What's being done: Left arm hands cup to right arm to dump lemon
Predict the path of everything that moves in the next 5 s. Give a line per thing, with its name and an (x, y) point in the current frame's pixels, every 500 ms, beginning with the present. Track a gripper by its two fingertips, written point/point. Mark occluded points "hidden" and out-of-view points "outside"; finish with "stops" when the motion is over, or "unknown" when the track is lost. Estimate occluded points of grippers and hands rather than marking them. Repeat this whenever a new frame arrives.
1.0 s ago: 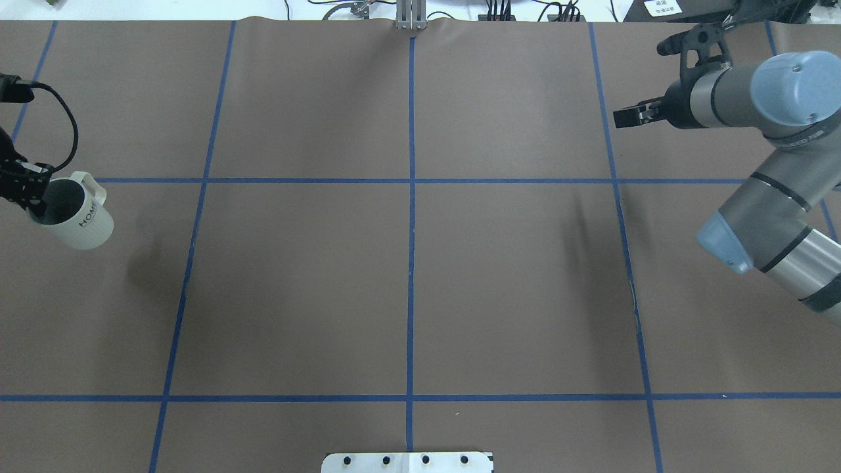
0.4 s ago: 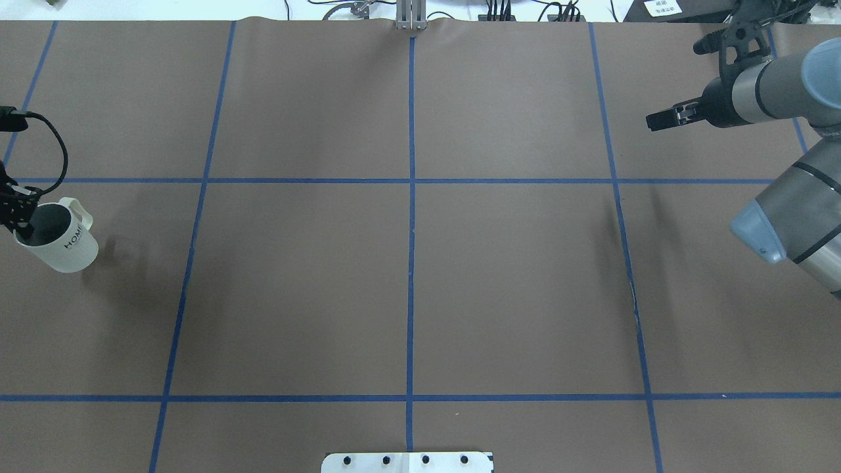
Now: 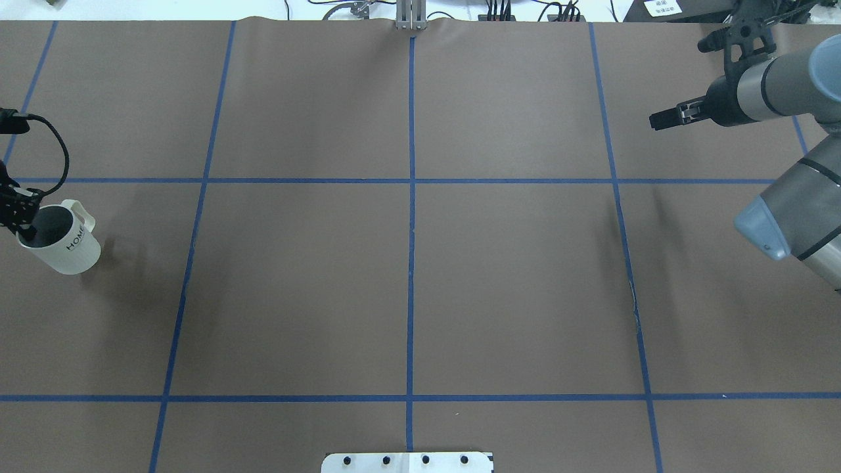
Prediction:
robot's left gripper: (28, 238)/(31, 238) (23, 238)/(43, 238) outside/(48, 209) outside outside outside outside outside outside outside outside
robot's right gripper: (655, 122)/(700, 107) (686, 128)/(732, 115) (732, 129)/(778, 114) (811, 156)/outside outside outside outside outside outside outside outside

